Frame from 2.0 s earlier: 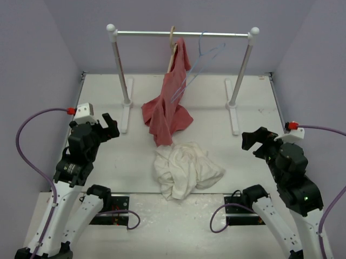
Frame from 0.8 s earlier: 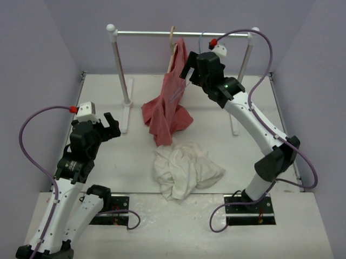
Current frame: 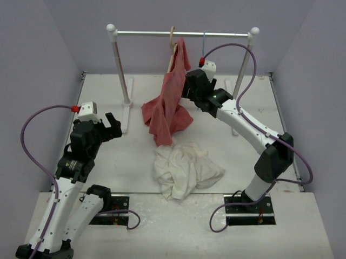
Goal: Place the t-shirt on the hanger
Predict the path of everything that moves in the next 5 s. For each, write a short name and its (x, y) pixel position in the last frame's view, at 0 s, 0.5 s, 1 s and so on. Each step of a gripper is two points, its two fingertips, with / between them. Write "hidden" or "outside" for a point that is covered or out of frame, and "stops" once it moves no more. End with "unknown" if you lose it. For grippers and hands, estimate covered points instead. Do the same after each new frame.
blue wire hanger: (202, 69) (202, 69) (204, 69) (206, 69) (208, 67) (215, 77) (228, 97) (236, 109) (236, 108) (237, 107) (246, 105)
robot's left gripper: (99, 126)/(119, 122) (100, 126)/(121, 123) (100, 127)/(121, 123) (101, 127)/(121, 124) (101, 127)/(121, 124) (100, 127)/(120, 124) (104, 136)/(123, 131) (129, 158)/(146, 156) (171, 167)/(183, 169) (183, 157)/(183, 157) (181, 171)/(184, 174)
robot's right gripper: (187, 91)/(202, 94) (194, 90)/(202, 92) (200, 92)/(204, 93) (204, 94)/(204, 94) (207, 90)/(207, 90) (214, 109)/(215, 109) (229, 136)/(229, 136) (236, 140)/(236, 140) (236, 138)/(237, 138) (238, 138)/(238, 138) (247, 135)/(248, 135)

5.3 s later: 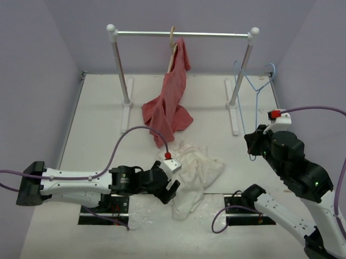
blue wire hanger: (251, 104) (247, 105) (245, 106) (242, 108) (230, 117) (222, 123) (222, 123) (222, 123) (219, 124) (213, 129) (210, 132)
white t-shirt: (188, 176) (188, 176) (188, 176) (182, 173) (179, 173) (177, 173) (177, 173) (177, 173) (175, 171) (170, 167) (165, 164)
robot's left gripper: (163, 180)/(175, 194) (161, 154)/(177, 159) (182, 164)/(183, 164) (157, 146)/(157, 146) (156, 155)/(157, 155) (149, 147)/(169, 153) (161, 146)/(175, 149) (165, 152)/(173, 154) (161, 152)/(173, 154) (163, 154)/(163, 154) (149, 129)/(149, 129)
robot's right gripper: (246, 135)/(246, 135) (243, 135)/(243, 135) (242, 136)/(243, 136) (237, 139)/(237, 139) (227, 147)/(227, 147) (228, 153)/(228, 153) (228, 153)/(228, 153) (229, 153)/(229, 153) (229, 153)/(229, 153) (229, 153)/(229, 153) (221, 171)/(221, 171)

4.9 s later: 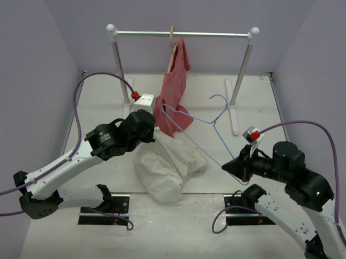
blue wire hanger: (208, 133) (216, 129) (224, 125) (247, 114) (232, 119) (219, 125) (211, 133) (200, 144) (195, 145) (193, 139) (179, 133)
white t-shirt: (166, 164) (164, 163) (162, 163) (171, 153) (173, 161) (173, 161) (172, 159) (170, 157) (171, 155) (170, 156) (167, 153)
robot's left gripper: (152, 129)/(152, 129) (136, 134)/(136, 134) (147, 118)/(147, 118) (163, 162)/(163, 162) (142, 162)/(150, 165) (152, 164)/(160, 167) (149, 161)/(149, 161) (144, 122)/(144, 122) (150, 121)/(150, 121) (151, 122)/(151, 122) (155, 115)/(155, 115)
robot's right gripper: (223, 166)/(223, 166) (224, 178)/(224, 178) (236, 155)/(236, 155) (250, 148)/(250, 148) (233, 153)/(233, 153) (228, 157)/(228, 157) (225, 164)/(226, 164) (222, 174)/(222, 174) (216, 171)/(216, 171) (214, 166)/(214, 166) (201, 163)/(201, 163)

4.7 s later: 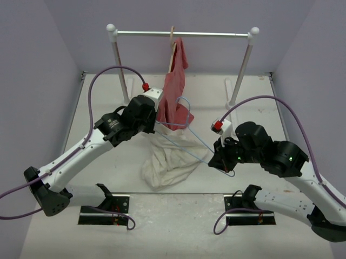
blue wire hanger: (188, 137) (170, 129) (164, 123) (166, 125) (167, 123) (169, 120) (173, 126) (174, 134) (170, 134) (159, 128) (160, 128)
white t-shirt: (170, 156) (163, 150) (160, 140) (159, 142) (159, 139) (162, 137) (163, 142) (163, 150) (160, 157) stops
robot's left gripper: (153, 123)/(153, 123) (161, 110)/(161, 110) (161, 111)/(161, 111) (168, 120)/(168, 120) (167, 119)/(174, 125) (146, 102)/(167, 119) (140, 95)/(158, 120) (172, 116)/(175, 130) (170, 129)/(171, 129) (149, 120)/(150, 120) (149, 120)/(150, 120)
robot's right gripper: (209, 164)/(209, 163) (191, 158)/(191, 158) (179, 147)/(179, 146) (181, 151)/(181, 151) (181, 151)/(181, 151) (183, 146)/(183, 146) (191, 152)/(191, 152) (193, 158)/(193, 157) (194, 157)/(196, 153) (212, 139)/(223, 135) (193, 146)/(202, 148)

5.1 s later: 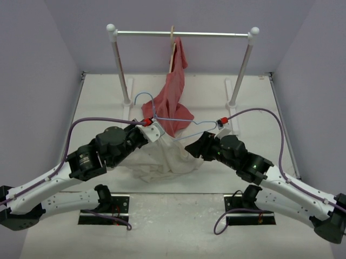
blue wire hanger: (161, 128) (161, 128) (161, 125) (157, 126) (163, 135) (180, 125) (182, 130) (186, 138) (191, 142) (198, 141) (205, 138)
white t-shirt: (158, 158) (157, 157) (155, 156) (158, 154) (168, 152) (175, 148) (183, 150) (183, 155) (184, 158) (187, 158) (192, 156)
robot's left gripper: (150, 120)/(151, 121) (151, 120)/(151, 121) (150, 119)/(151, 119) (147, 119)/(148, 120) (153, 131)/(154, 131) (173, 121)/(173, 121) (179, 121)/(179, 122) (185, 135)/(185, 136) (189, 138)/(189, 138) (193, 140)/(193, 140) (159, 127)/(174, 146)
robot's right gripper: (186, 148)/(195, 149) (177, 154)/(183, 155) (182, 157)/(184, 158) (196, 142)/(196, 142) (223, 122)/(223, 122) (209, 112)/(209, 112) (209, 120)/(211, 120) (200, 139)/(208, 136) (197, 137)/(205, 131) (192, 124)/(192, 123) (205, 115)/(206, 114)

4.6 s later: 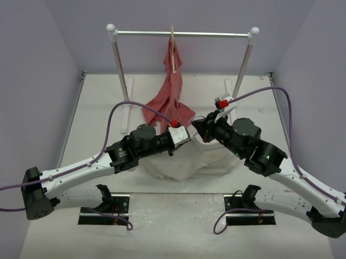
blue wire hanger: (200, 139) (207, 137) (215, 135) (217, 133) (215, 130) (211, 130) (206, 133) (201, 136) (199, 141) (200, 145) (200, 145)
white t-shirt: (188, 158) (194, 155) (200, 153) (202, 151) (201, 149) (201, 149) (203, 153) (205, 156) (202, 160) stops
robot's left gripper: (190, 137)/(191, 138) (152, 129)/(168, 145) (156, 137)/(162, 143) (157, 138)/(157, 138) (149, 136)/(149, 136) (149, 130)/(166, 142) (190, 115)/(199, 140) (201, 136)/(202, 146) (196, 137)/(197, 147) (194, 123)/(198, 149) (200, 145)/(200, 146)
robot's right gripper: (194, 121)/(194, 121) (206, 115)/(206, 115) (222, 112)/(223, 112) (231, 110)/(231, 110) (229, 106)/(230, 106) (221, 106)/(221, 106) (205, 113)/(206, 112) (205, 117)/(206, 117) (203, 126)/(203, 126) (205, 129)/(205, 128) (205, 129)/(205, 129)

